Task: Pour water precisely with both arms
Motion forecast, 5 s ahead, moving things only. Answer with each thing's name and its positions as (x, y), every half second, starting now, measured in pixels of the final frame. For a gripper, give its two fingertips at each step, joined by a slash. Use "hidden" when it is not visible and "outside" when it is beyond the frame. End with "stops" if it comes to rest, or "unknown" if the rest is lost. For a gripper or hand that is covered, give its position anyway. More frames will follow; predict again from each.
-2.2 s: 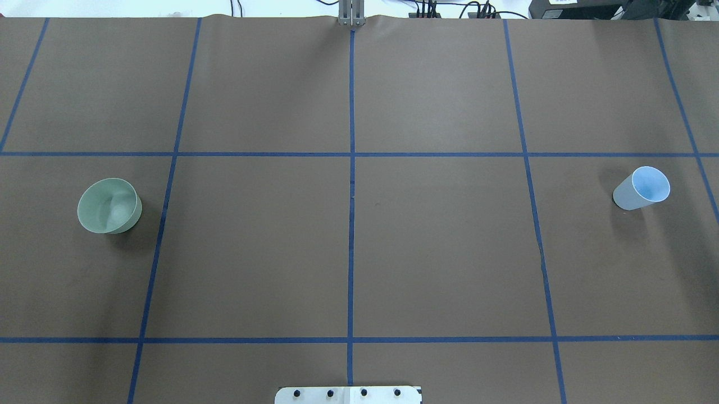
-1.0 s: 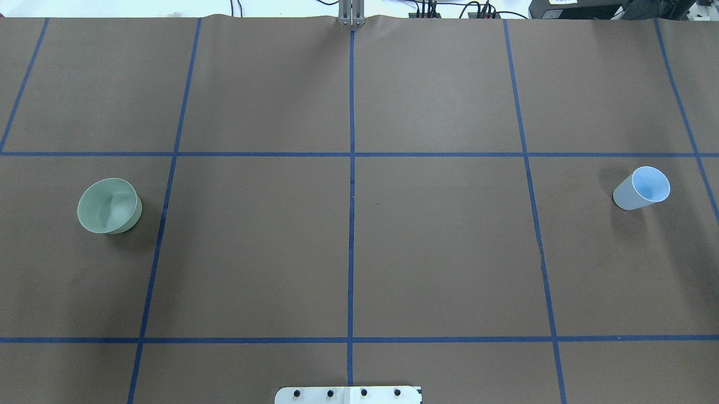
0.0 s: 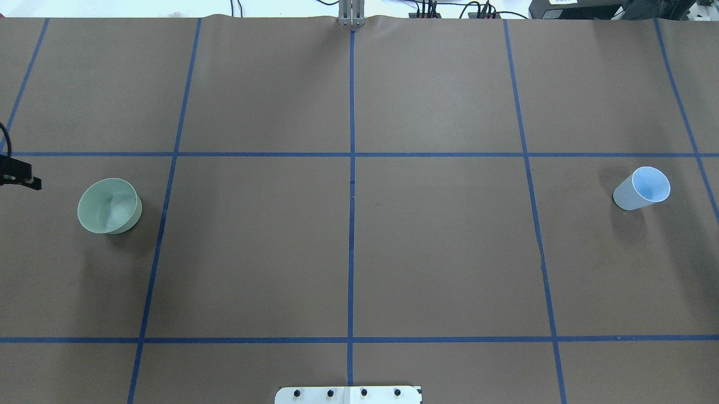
pale green bowl: (110, 206) (110, 206) (111, 206) (124, 207) (149, 182) (228, 150) (319, 132) (347, 151) (350, 163) stops
robot's left gripper: (3, 200)/(47, 189) (47, 199)/(89, 189) (73, 213)/(113, 205) (98, 216)/(110, 213) (115, 199)/(116, 199) (186, 146)/(187, 145) (297, 144)/(299, 144) (321, 165)/(322, 165) (328, 176)/(329, 175) (318, 173)/(341, 158) (305, 148)/(341, 122)

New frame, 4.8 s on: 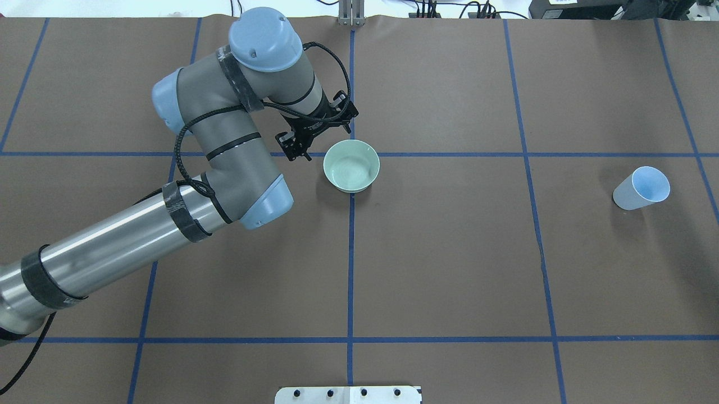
robot's left gripper: (310, 156)/(345, 132) (299, 143)/(336, 116) (256, 143)/(297, 117) (166, 159)/(215, 140) (152, 165)/(202, 147) (150, 168)/(200, 150) stops
robot's right gripper: outside outside outside outside (692, 211)/outside (665, 217)/(718, 226) (650, 220)/(702, 228) (635, 214)/(684, 221) (631, 207)/(678, 214) (625, 207)/(671, 213) (618, 208)/(663, 212)

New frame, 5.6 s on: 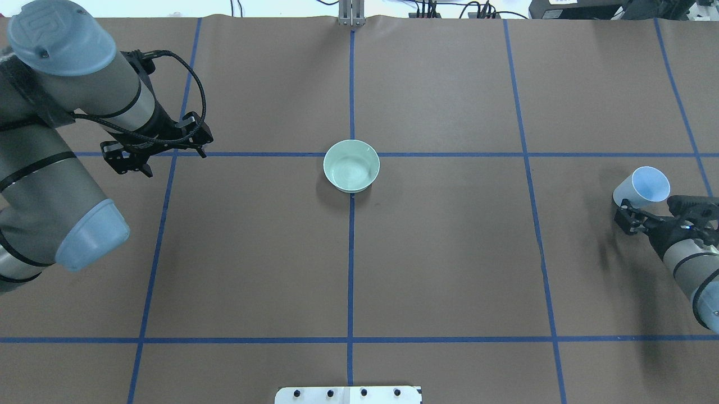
light blue cup: (641, 189) (642, 186) (642, 182) (642, 178) (647, 157) (625, 117) (577, 86) (457, 109) (394, 139) (390, 159) (383, 166)
robot's left gripper: (152, 171)/(201, 154) (152, 171)/(201, 154) (152, 171)/(201, 154) (153, 171)/(202, 154) (156, 170)/(205, 152) (157, 170)/(206, 152) (155, 168)/(204, 152) (112, 161)/(164, 155) (65, 152)/(118, 151) (58, 152)/(111, 150) (55, 152)/(108, 150)
robot's right gripper: (624, 202)/(669, 204) (622, 189)/(667, 191) (619, 184)/(664, 186) (620, 179)/(664, 181) (629, 153)/(663, 154) (606, 114)/(638, 111) (517, 83)/(547, 72) (413, 128)/(441, 113) (363, 150)/(390, 130) (370, 172)/(393, 149) (358, 172)/(380, 148)

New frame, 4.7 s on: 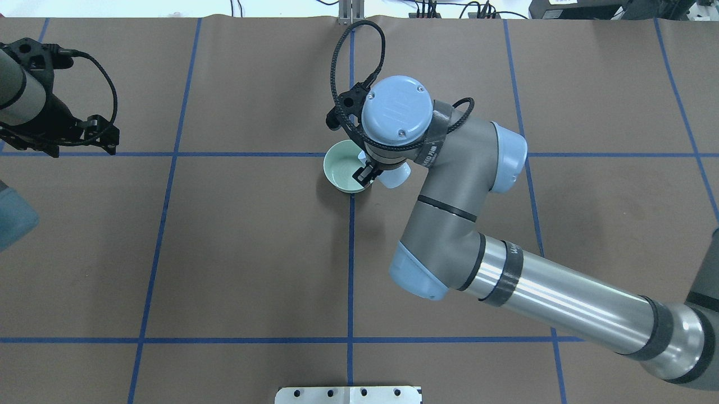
light blue cup: (389, 165) hidden hidden hidden (384, 171) (384, 171) hidden hidden hidden (543, 117) (592, 148)
robot's right gripper: (371, 174)/(393, 150) (358, 172)/(379, 149) (364, 176)/(384, 151) (368, 182)/(386, 154) (376, 182)/(392, 152) (371, 184)/(385, 155) (362, 181)/(380, 154) (374, 157)/(402, 135) (429, 121)/(470, 114) (529, 117)/(570, 124) (579, 150)/(617, 162)

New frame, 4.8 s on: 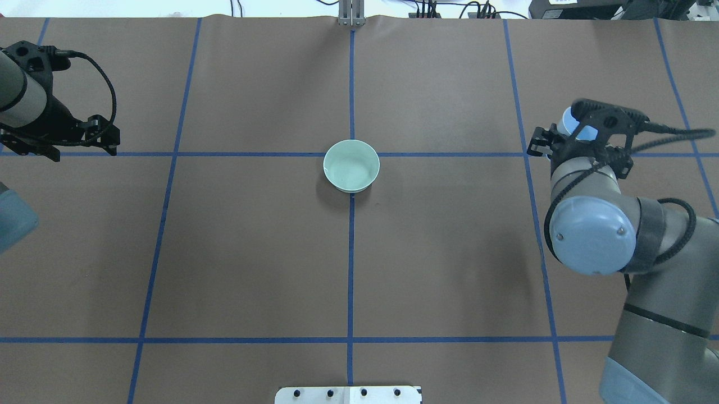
light blue cup: (576, 134) (614, 169) (635, 185) (634, 194) (630, 203) (626, 211) (625, 214) stops
robot's left gripper: (59, 156)/(112, 151) (60, 156)/(113, 151) (62, 156)/(115, 150) (62, 156)/(115, 149) (62, 156)/(115, 150) (62, 156)/(115, 150) (62, 156)/(115, 150) (63, 156)/(116, 150) (63, 156)/(116, 150) (66, 155)/(119, 149) (137, 148)/(185, 138)
robot's right gripper: (562, 136)/(602, 147) (596, 164)/(632, 176) (615, 176)/(650, 186) (613, 190)/(649, 197) (608, 199)/(643, 205) (605, 201)/(639, 206) (603, 201)/(642, 208) (599, 202)/(645, 209) (601, 199)/(648, 206) (603, 193)/(652, 198) (605, 173)/(660, 174)

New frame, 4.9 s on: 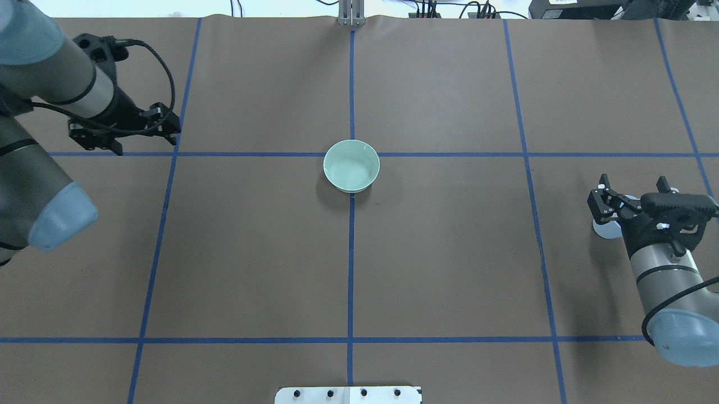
pale green bowl: (352, 166) (352, 166) (352, 166) (352, 166) (352, 166) (352, 166) (355, 161) (294, 169) (205, 184) (122, 201) (57, 226)
robot's left gripper: (123, 149)/(172, 140) (212, 153)/(254, 138) (280, 161)/(321, 144) (307, 163)/(345, 148) (311, 179)/(349, 166) (317, 184)/(347, 174) (329, 173)/(330, 172) (314, 153)/(315, 153) (193, 173)/(194, 173) (87, 207)/(89, 207) (18, 235)/(20, 235)
robot's right gripper: (604, 177)/(658, 179) (609, 126)/(665, 123) (616, 78)/(669, 70) (637, 68)/(687, 58) (666, 73)/(714, 62) (678, 77)/outside (691, 82)/outside (700, 96)/outside (711, 126)/outside (718, 138)/outside (718, 137)/outside

